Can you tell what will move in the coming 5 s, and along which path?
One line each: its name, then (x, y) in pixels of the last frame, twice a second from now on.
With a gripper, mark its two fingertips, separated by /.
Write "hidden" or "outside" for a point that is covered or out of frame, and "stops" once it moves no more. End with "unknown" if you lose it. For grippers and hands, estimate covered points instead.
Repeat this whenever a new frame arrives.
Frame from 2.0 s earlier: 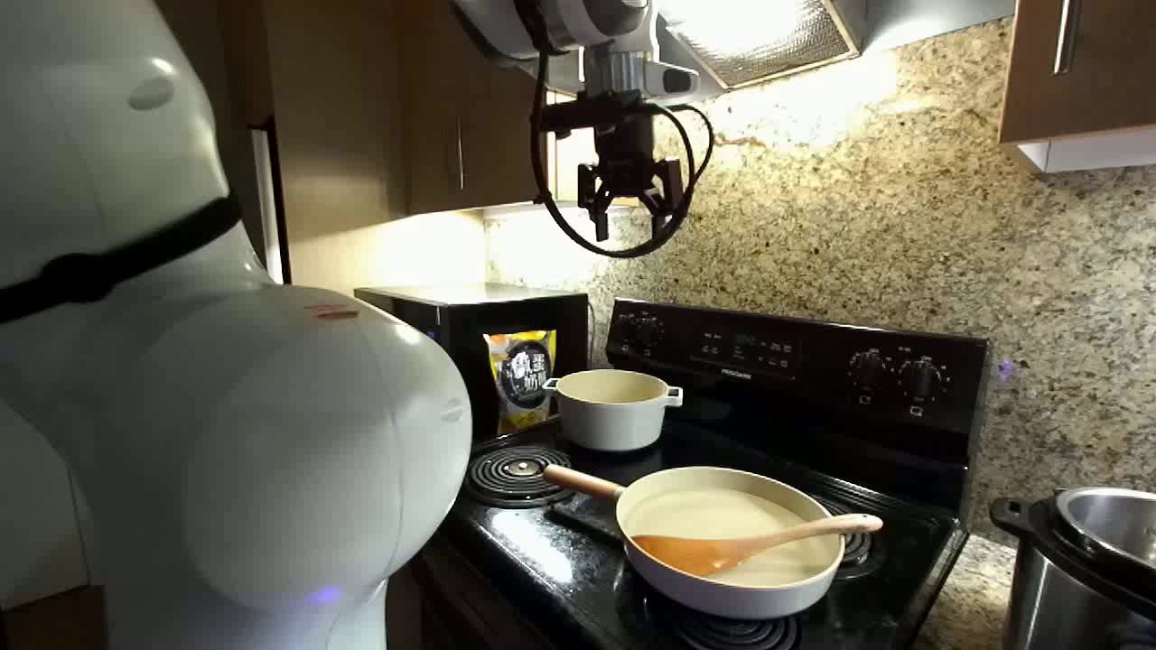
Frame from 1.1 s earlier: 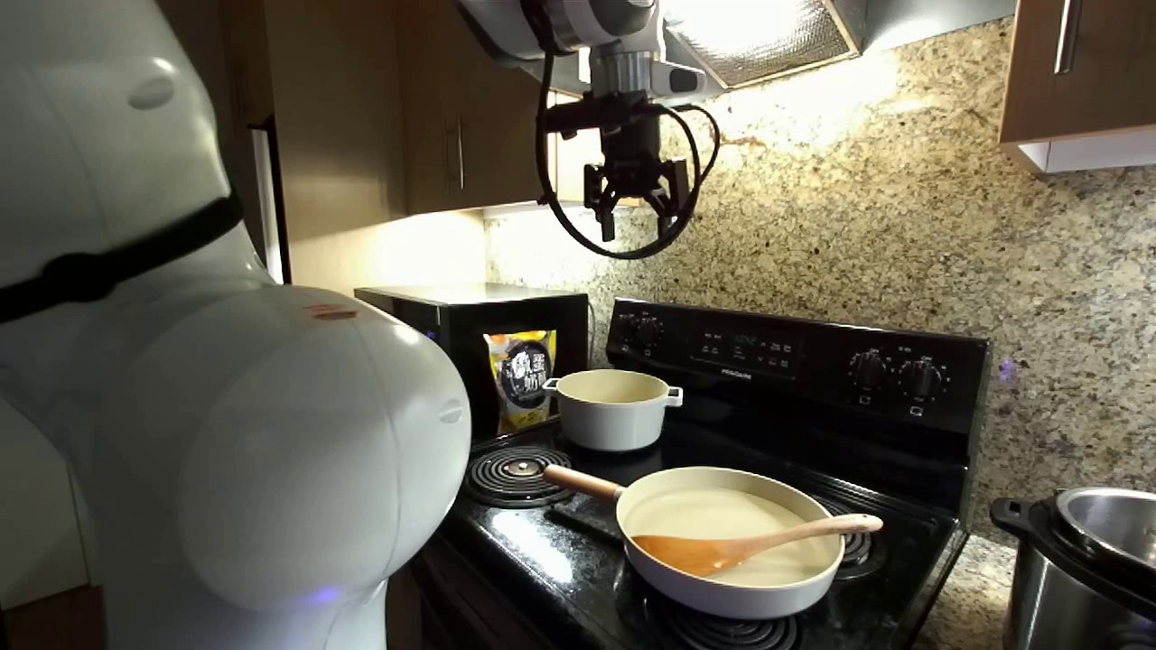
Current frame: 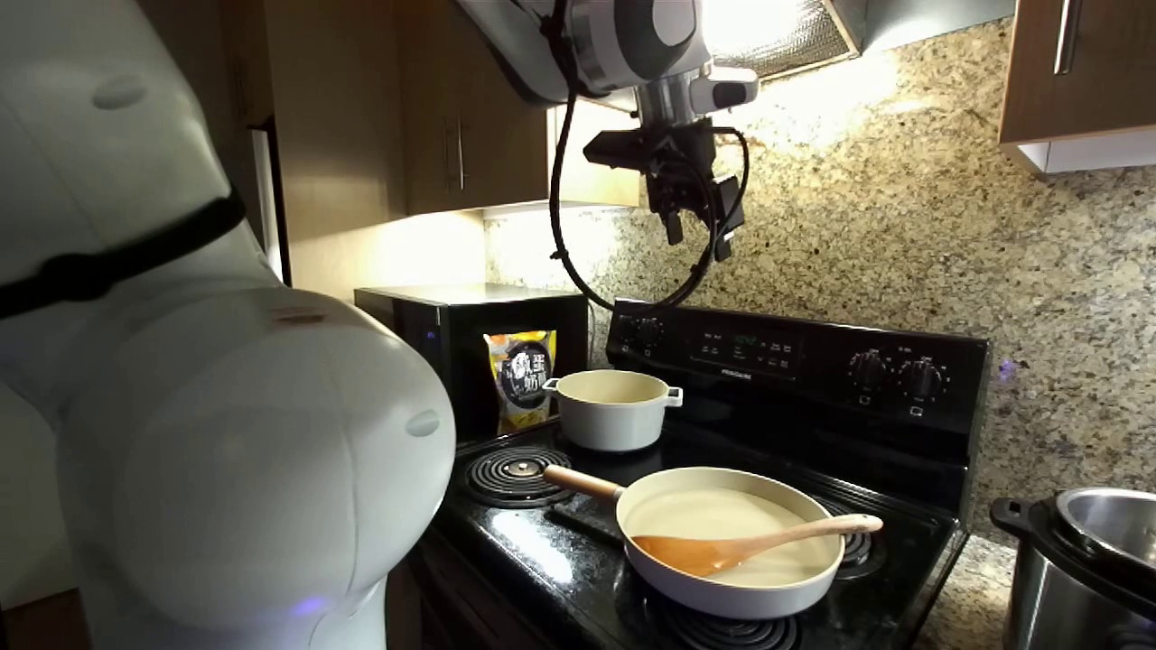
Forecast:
gripper: (722, 258)/(680, 244) (742, 285)/(704, 259) (767, 300)/(739, 262) (768, 301)/(748, 257) (731, 288)/(710, 249) (731, 289)/(710, 249) (731, 289)/(710, 249) (730, 288)/(709, 249) (732, 284)/(715, 248) (745, 294)/(738, 266) (755, 288)/(760, 272)

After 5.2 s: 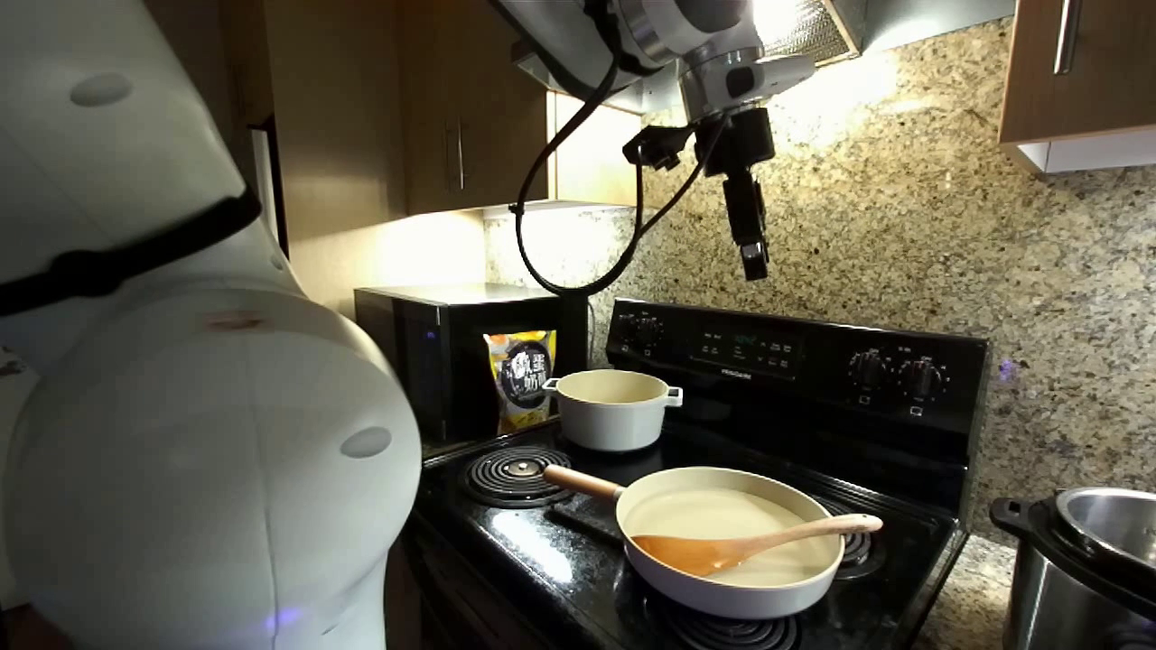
gripper: (760, 278)/(763, 265) (758, 262)/(748, 250) (862, 305)/(835, 278) (1153, 460)/(1051, 389) outside/(1068, 355) (1107, 382)/(1002, 337) (1074, 390)/(976, 342) (1057, 397)/(961, 348) (1040, 415)/(945, 363) (1032, 422)/(936, 369) (1032, 422)/(936, 369)

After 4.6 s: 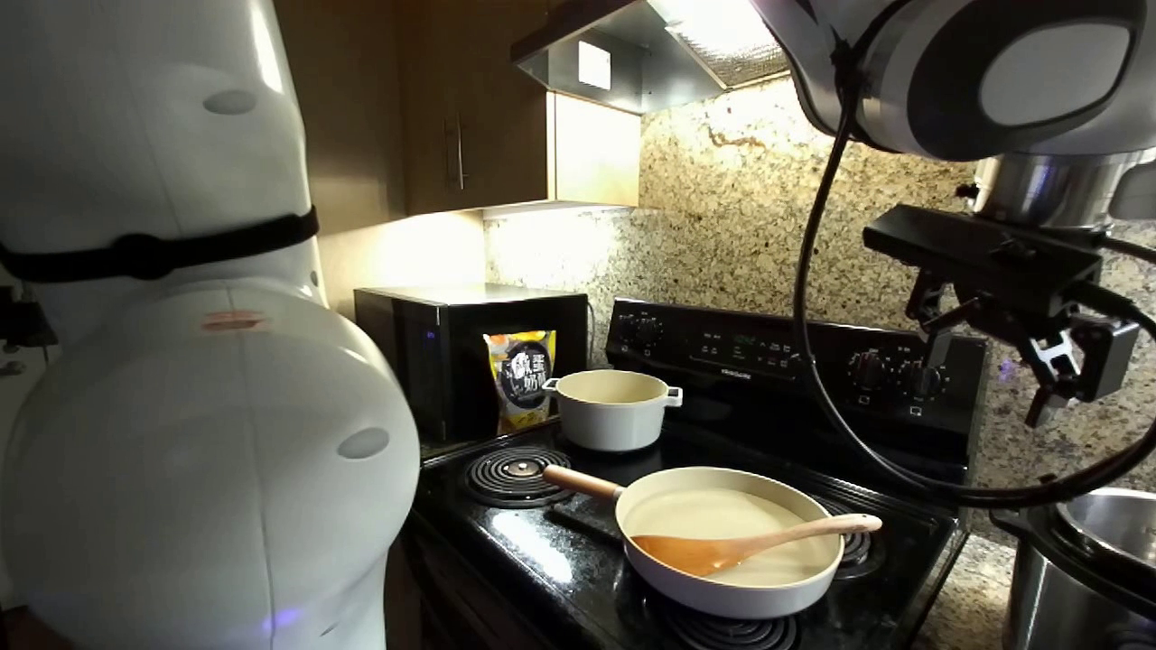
gripper: (1033, 422)/(936, 369) (1032, 422)/(936, 369) (1033, 428)/(937, 374) (1032, 491)/(941, 431) (1005, 473)/(921, 421) (1002, 488)/(920, 435) (1000, 494)/(919, 442) (1023, 515)/(941, 459) (1042, 523)/(958, 466) (1011, 512)/(932, 459) (924, 497)/(860, 453)

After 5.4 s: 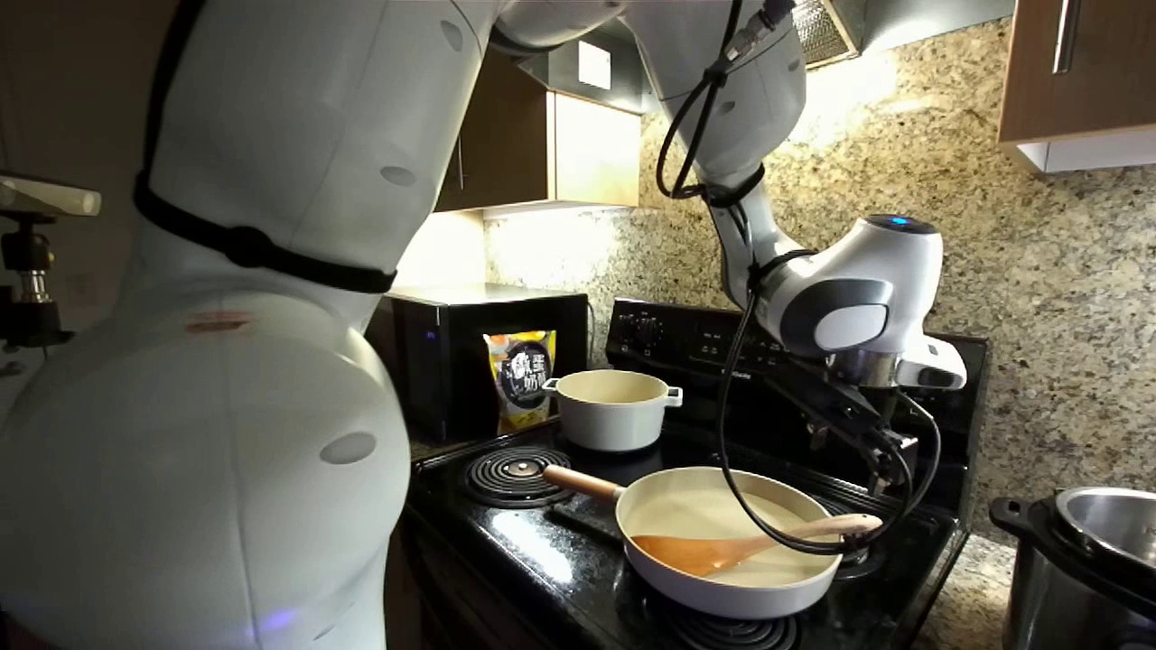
gripper: (872, 491)/(819, 450) (847, 473)/(806, 432) (831, 493)/(796, 448) (836, 512)/(804, 463) (831, 509)/(800, 460) (823, 519)/(801, 466) stops

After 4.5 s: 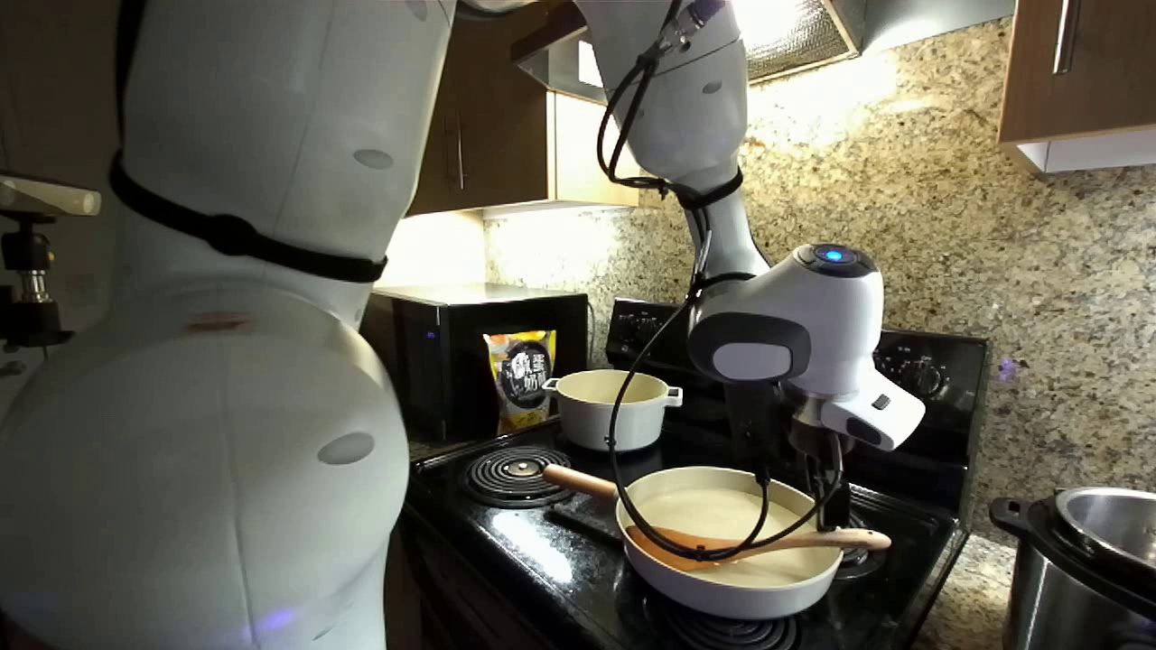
gripper: (822, 526)/(805, 470) (822, 526)/(805, 470) (822, 526)/(805, 470) (827, 520)/(809, 465) (832, 514)/(814, 459) (829, 520)/(819, 463) (811, 509)/(809, 452) (815, 528)/(820, 468) (822, 552)/(828, 491) (834, 571)/(837, 508) (870, 579)/(863, 513)

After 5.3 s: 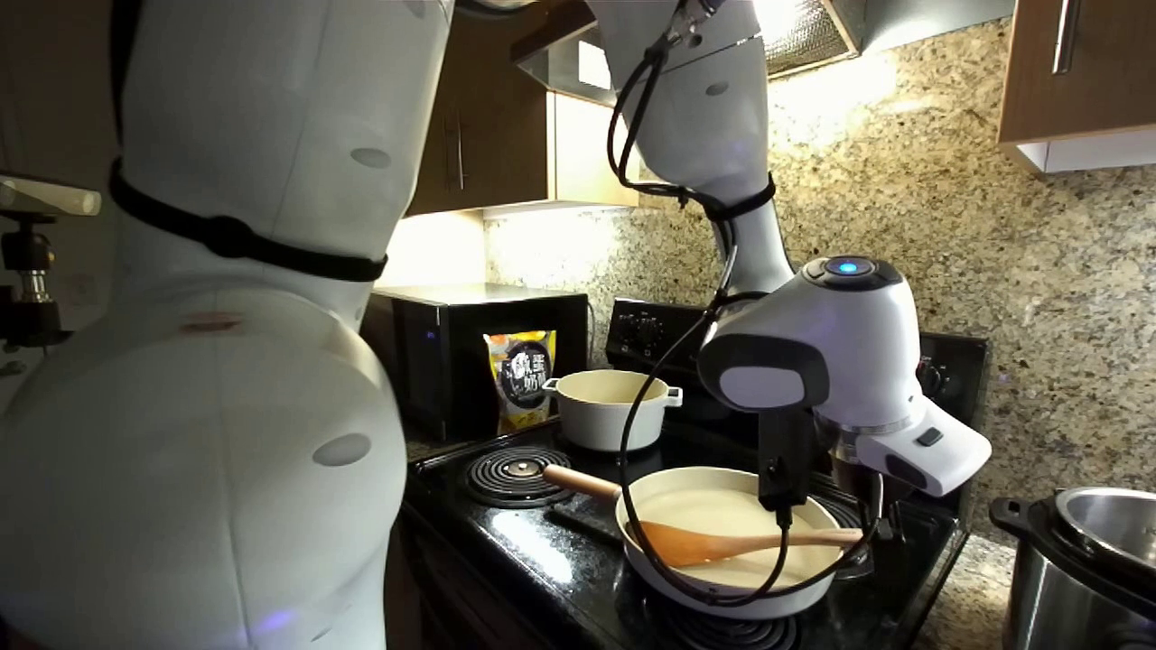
gripper: (887, 585)/(873, 517) (877, 554)/(858, 490) (878, 546)/(858, 482) (894, 556)/(870, 491) (878, 554)/(853, 493) (880, 543)/(854, 485) (878, 539)/(852, 483) (868, 538)/(844, 483) (845, 542)/(830, 487) (838, 549)/(831, 493) (838, 553)/(833, 496)

